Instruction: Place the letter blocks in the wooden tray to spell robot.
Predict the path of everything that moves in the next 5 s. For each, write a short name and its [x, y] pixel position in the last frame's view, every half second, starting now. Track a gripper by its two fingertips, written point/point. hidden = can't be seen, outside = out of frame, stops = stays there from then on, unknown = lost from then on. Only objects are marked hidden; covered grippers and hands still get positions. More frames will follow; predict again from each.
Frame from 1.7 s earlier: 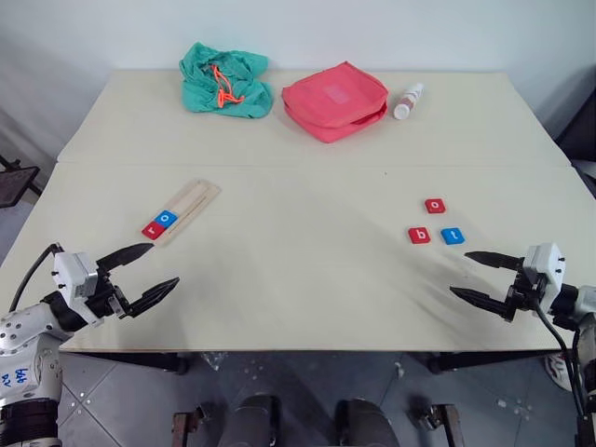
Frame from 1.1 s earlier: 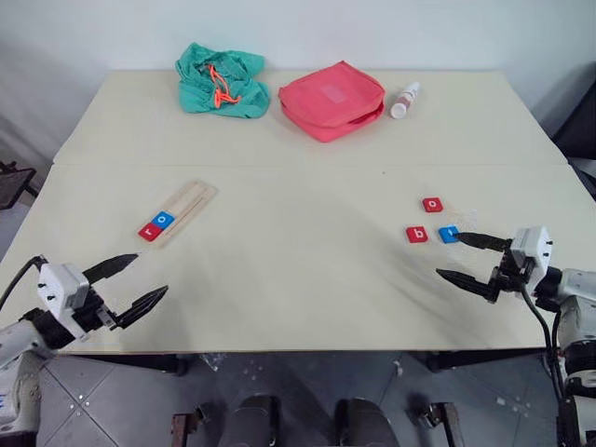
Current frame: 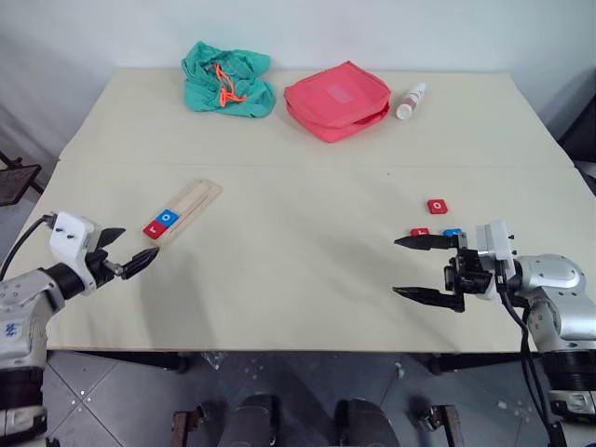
wooden tray: [183, 213] [185, 212] [187, 210] [188, 210] [190, 210] [193, 210] [218, 216] [280, 234] [334, 255] [337, 261] [340, 268]
red letter r block: [155, 230] [157, 229] [159, 227] [160, 227] [163, 227] [167, 227] [190, 230] [245, 243] [294, 255] [298, 260] [301, 264]
blue letter o block: [167, 219] [169, 218] [171, 216] [173, 216] [175, 216] [179, 215] [208, 218] [267, 234] [320, 254] [323, 259] [327, 265]
left gripper: [127, 229]/[159, 248] [140, 222]/[170, 241] [153, 215]/[181, 233] [158, 215]/[186, 233] [162, 215]/[190, 233] [165, 216]/[192, 233] [188, 220]/[209, 240] [248, 229]/[259, 258] [304, 237]/[307, 271] [310, 218]/[315, 255] [316, 199]/[323, 240]
right gripper: [394, 241]/[392, 289] [399, 243]/[395, 291] [403, 245]/[397, 293] [405, 243]/[397, 289] [406, 240]/[397, 286] [406, 239]/[396, 284] [408, 239]/[399, 284] [420, 246]/[410, 291] [441, 263]/[427, 306] [450, 262]/[433, 303] [458, 260]/[439, 300]

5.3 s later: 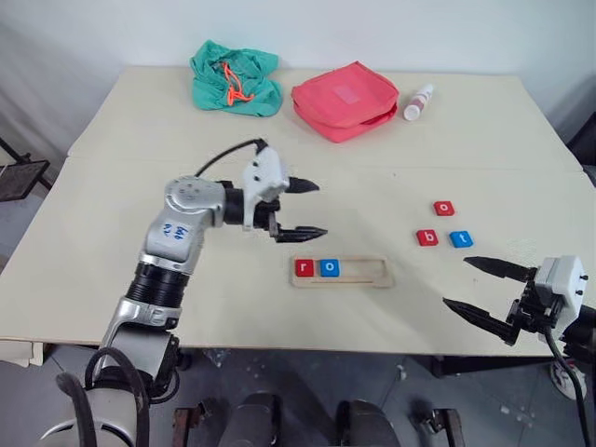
red letter b block: [426, 237] [429, 238] [426, 238] [425, 237] [424, 237] [424, 237] [424, 243] [429, 255] [433, 266] [425, 271] [424, 272]
left gripper: [319, 188]/[328, 231] [266, 221]/[272, 266] [243, 255]/[248, 299] [239, 245]/[246, 289] [243, 245]/[249, 291] [247, 245]/[252, 292] [249, 247]/[253, 293] [250, 243]/[255, 289] [251, 239]/[256, 284] [247, 243]/[251, 289] [240, 250]/[244, 296]
right gripper: [463, 259]/[442, 298] [475, 254]/[437, 275] [460, 265]/[422, 281] [460, 263]/[422, 277] [452, 249]/[416, 258] [443, 234]/[409, 239] [439, 241]/[408, 246] [442, 253]/[415, 256] [444, 264]/[422, 266] [440, 272]/[409, 269] [441, 263]/[409, 282]

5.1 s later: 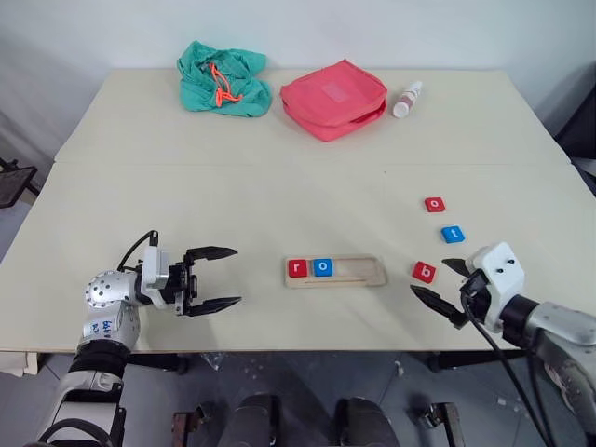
red letter b block: [424, 272] [426, 273] [421, 270] [395, 238] [348, 260] [344, 264] [343, 266] [341, 266] [338, 266] stops
left gripper: [238, 251]/[242, 298] [236, 270]/[238, 320] [233, 277]/[237, 330] [239, 266]/[243, 317] [239, 269]/[244, 318] [239, 271]/[244, 320] [239, 271]/[244, 321] [238, 271]/[243, 320] [233, 269]/[239, 320] [234, 264]/[240, 314] [238, 254]/[245, 301]
right gripper: [441, 261]/[410, 285] [436, 250]/[425, 286] [422, 260]/[416, 278] [396, 227]/[389, 248] [347, 249]/[346, 270] [340, 244]/[340, 272] [341, 241]/[343, 272] [357, 261]/[356, 267] [348, 264]/[347, 268] [357, 254]/[354, 261] [424, 229]/[404, 245]

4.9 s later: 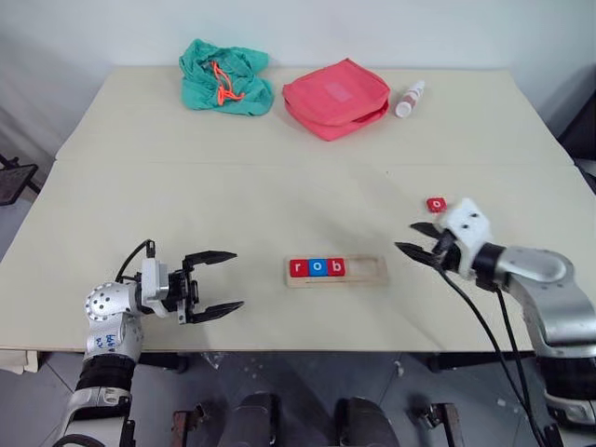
red letter o block: [437, 205] [433, 204] [434, 204] [434, 204] [433, 204] [432, 204] [432, 203] [434, 205] [435, 231] [434, 252] [434, 273]
left gripper: [237, 254]/[245, 302] [238, 252]/[246, 299] [238, 254]/[246, 301] [239, 258]/[247, 305] [240, 264]/[246, 312] [241, 270]/[246, 319] [241, 270]/[246, 319] [241, 263]/[248, 311] [243, 254]/[250, 300] stops
right gripper: [409, 225]/[394, 243] [485, 242]/[443, 255] [469, 223]/[432, 234] [465, 216]/[427, 226] [459, 204]/[423, 216] [453, 192]/[418, 205] [445, 193]/[417, 204] [444, 198]/[422, 206] [446, 223]/[419, 231] [449, 238]/[417, 250] [453, 253]/[414, 268]

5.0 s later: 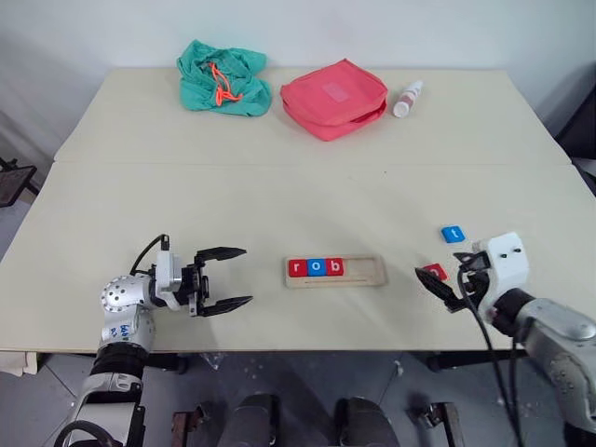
red letter o block: [434, 273] [434, 273] [432, 273] [418, 263] [385, 254] [353, 263] [351, 266] [351, 264] [351, 264] [354, 264] [360, 264]
left gripper: [247, 251]/[253, 297] [245, 264]/[251, 311] [242, 273]/[247, 323] [239, 273]/[246, 322] [241, 267]/[247, 316] [240, 269]/[247, 318] [240, 275]/[247, 325] [241, 274]/[247, 324] [242, 272]/[247, 322] [239, 271]/[246, 321] [238, 266]/[245, 316]
right gripper: [453, 253]/[414, 268] [444, 253]/[426, 283] [433, 253]/[431, 288] [417, 252]/[417, 275] [388, 244]/[385, 265] [354, 252]/[353, 272] [352, 254]/[352, 278] [349, 249]/[350, 281] [343, 265]/[342, 269] [349, 269]/[348, 273] [361, 268]/[360, 272]

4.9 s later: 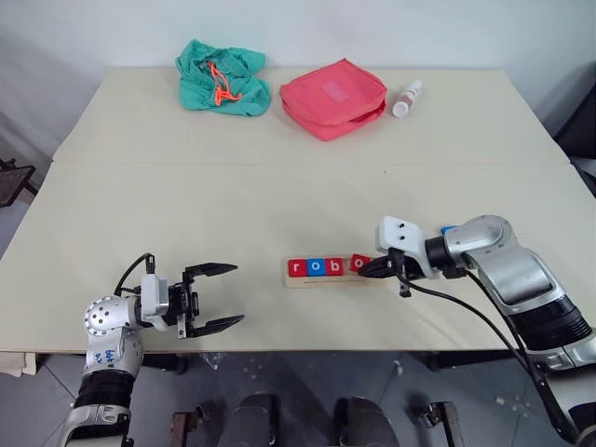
red letter o block: [360, 264] [360, 264] [357, 265] [349, 267] [354, 268] [352, 267] stops
left gripper: [238, 266]/[245, 316] [238, 266]/[245, 316] [238, 268]/[245, 316] [239, 268]/[246, 317] [242, 262]/[250, 310] [245, 250]/[252, 296] [247, 251]/[253, 297] [248, 267]/[252, 316] [248, 270]/[253, 319] [249, 259]/[256, 306] [250, 255]/[256, 303]
right gripper: [359, 270]/[358, 274] [369, 260]/[368, 263] [367, 258]/[366, 262] [367, 255]/[364, 259] [416, 232]/[408, 241] [482, 254]/[442, 267] [498, 238]/[455, 250] [481, 218]/[446, 232] [471, 219]/[437, 237] [463, 224]/[427, 240] [458, 228]/[437, 237]

